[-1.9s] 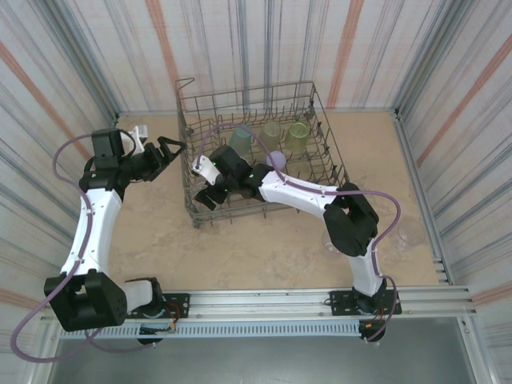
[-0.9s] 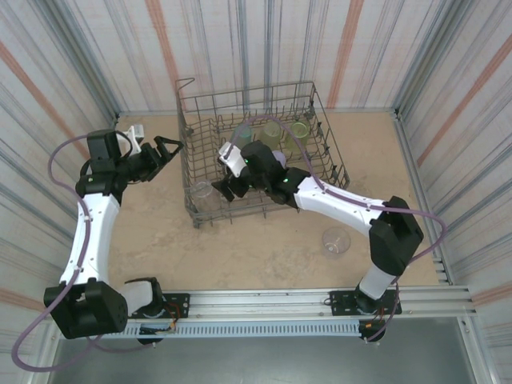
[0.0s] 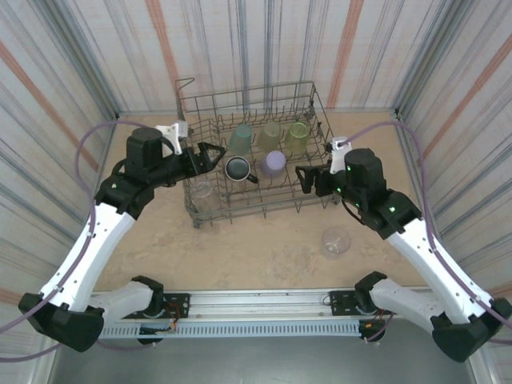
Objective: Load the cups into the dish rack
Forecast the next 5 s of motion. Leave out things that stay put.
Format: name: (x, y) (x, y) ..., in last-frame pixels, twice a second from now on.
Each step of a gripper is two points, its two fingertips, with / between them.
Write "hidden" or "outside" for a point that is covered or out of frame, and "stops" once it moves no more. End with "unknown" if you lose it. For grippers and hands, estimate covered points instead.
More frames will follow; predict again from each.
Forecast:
clear plastic cup: (336, 242) (336, 242) (336, 242) (336, 242) (336, 242) (336, 242) (335, 243) (332, 234) (327, 216) (315, 199) (298, 186)
robot's left gripper: (202, 159)/(223, 152) (255, 182)/(282, 184) (302, 214)/(323, 222) (312, 233)/(329, 241) (320, 235)/(335, 241) (320, 235)/(327, 237) (322, 240)/(323, 240) (320, 228)/(321, 228) (320, 213)/(321, 214) (307, 196)/(308, 196) (271, 176)/(272, 176)
robot's right gripper: (297, 169)/(326, 163) (328, 185)/(357, 190) (352, 189)/(379, 202) (354, 191)/(380, 205) (354, 191)/(379, 206) (353, 191)/(378, 205) (351, 188)/(377, 202) (351, 189)/(376, 203) (351, 189)/(375, 203) (347, 187)/(371, 201) (344, 181)/(366, 195)

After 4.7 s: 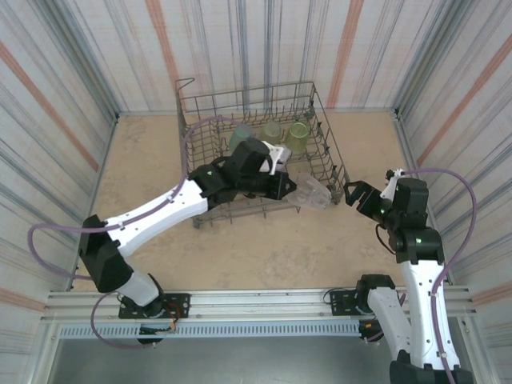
clear plastic cup: (309, 192) (291, 181) (273, 171) (255, 160) (258, 153) (260, 146) (260, 144) (258, 142) (256, 142) (254, 142) (248, 140)
robot's left gripper: (294, 187)/(295, 187) (261, 172)/(261, 172) (247, 167)/(247, 167) (242, 163)/(242, 162) (244, 155)/(244, 155) (249, 151)/(249, 151) (250, 149)/(250, 149) (249, 149)/(249, 149) (246, 152)/(247, 147) (229, 154)/(231, 145) (192, 153)/(198, 137)
robot's right gripper: (346, 186)/(369, 199) (342, 178)/(362, 192) (319, 172)/(337, 182) (301, 163)/(316, 170) (286, 152)/(295, 158) (275, 143)/(280, 150) (267, 140)/(272, 148) (263, 135)/(265, 142) (262, 135)/(264, 141) (261, 135)/(265, 142) (255, 131)/(260, 136)

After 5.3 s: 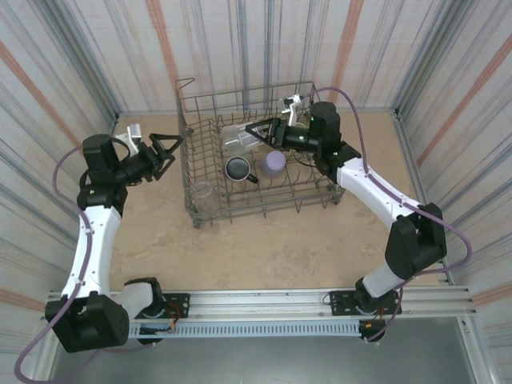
clear plastic cup: (242, 138) (234, 144) (223, 150) (208, 157) (202, 165) (202, 169) (201, 172) stops
robot's left gripper: (174, 157)/(181, 140) (154, 166)/(164, 147) (148, 172)/(162, 153) (146, 178)/(159, 158) (145, 178)/(157, 158) (145, 179)/(155, 158) (146, 179)/(156, 158) stops
robot's right gripper: (247, 129)/(254, 133) (228, 137)/(240, 136) (216, 147)/(230, 140) (198, 152)/(211, 140) (195, 166)/(206, 153) (196, 172)/(207, 158) (195, 175)/(206, 161) (194, 175)/(205, 161) (194, 177)/(207, 161) (193, 187)/(210, 167) (193, 168)/(215, 151)

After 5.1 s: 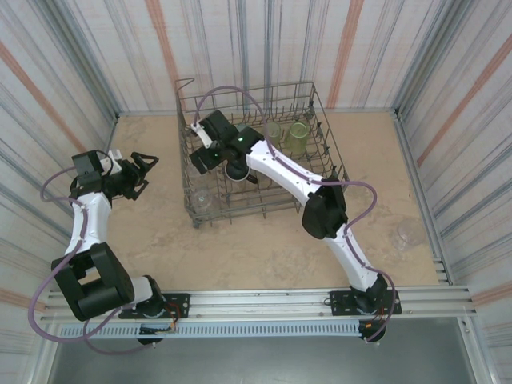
clear plastic cup: (408, 234) (408, 234) (408, 234) (408, 234) (408, 234) (408, 234) (408, 234) (408, 234) (408, 234) (404, 227) (399, 214)
robot's left gripper: (148, 181)/(157, 160) (148, 180)/(157, 159) (146, 178)/(156, 158) (146, 173)/(163, 155) (153, 171)/(172, 154) (156, 171)/(176, 154) (162, 169)/(183, 154) stops
robot's right gripper: (194, 164)/(216, 147) (196, 152)/(221, 137) (227, 154)/(255, 143) (279, 155)/(309, 151) (327, 161)/(358, 169) (366, 177)/(394, 194) (385, 194)/(408, 217) (392, 203)/(410, 228) (393, 213)/(400, 224) (394, 217)/(395, 218) (394, 202)/(395, 203)

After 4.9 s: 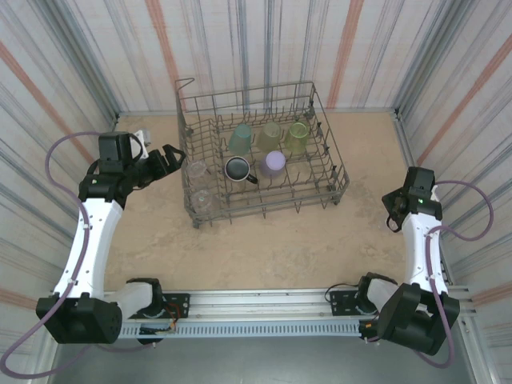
clear plastic cup: (401, 221) (393, 188) (365, 151) (334, 131) (301, 123) (273, 116) (264, 118) (256, 120) (248, 121) (245, 119) (243, 117)
robot's left gripper: (161, 168)/(184, 155) (163, 168)/(185, 155) (163, 168)/(185, 155) (172, 156)/(196, 145) (188, 151)/(212, 142) (198, 148)/(220, 137) (214, 139)/(231, 126) (222, 135)/(236, 120) (224, 131)/(238, 116) (226, 132)/(238, 117) (229, 129)/(238, 117)
robot's right gripper: (394, 206)/(395, 207) (395, 173)/(395, 174) (373, 137)/(374, 138) (325, 114)/(325, 115) (297, 107)/(297, 108) (280, 107)/(280, 107) (269, 107)/(269, 108) (264, 109)/(264, 109) (258, 113)/(258, 114) (256, 109)/(256, 109) (251, 111)/(251, 111)

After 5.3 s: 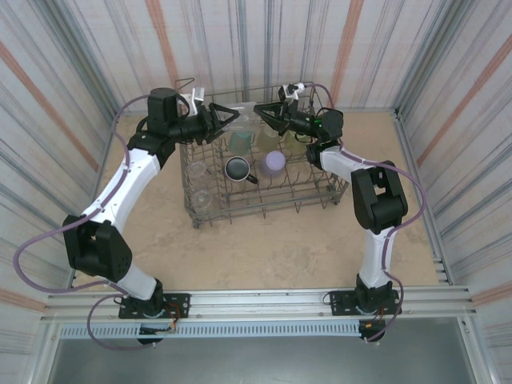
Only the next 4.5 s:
clear plastic cup: (242, 117) (234, 114) (226, 111) (217, 111) (207, 122) (204, 130) (206, 137) (207, 142) (206, 145) (206, 148)
robot's left gripper: (230, 126)/(238, 116) (230, 129)/(238, 119) (215, 122)/(227, 114) (199, 115)/(216, 111) (191, 122)/(210, 126) (192, 125)/(210, 132) (191, 129)/(209, 138) (193, 136)/(210, 145) (191, 139)/(208, 148) (191, 143)/(208, 152)
robot's right gripper: (254, 108)/(254, 109) (254, 107)/(252, 112) (271, 108)/(267, 117) (277, 116)/(278, 128) (284, 136)/(289, 147) (288, 142)/(293, 153) (289, 146)/(295, 157) (289, 150)/(295, 161) stops

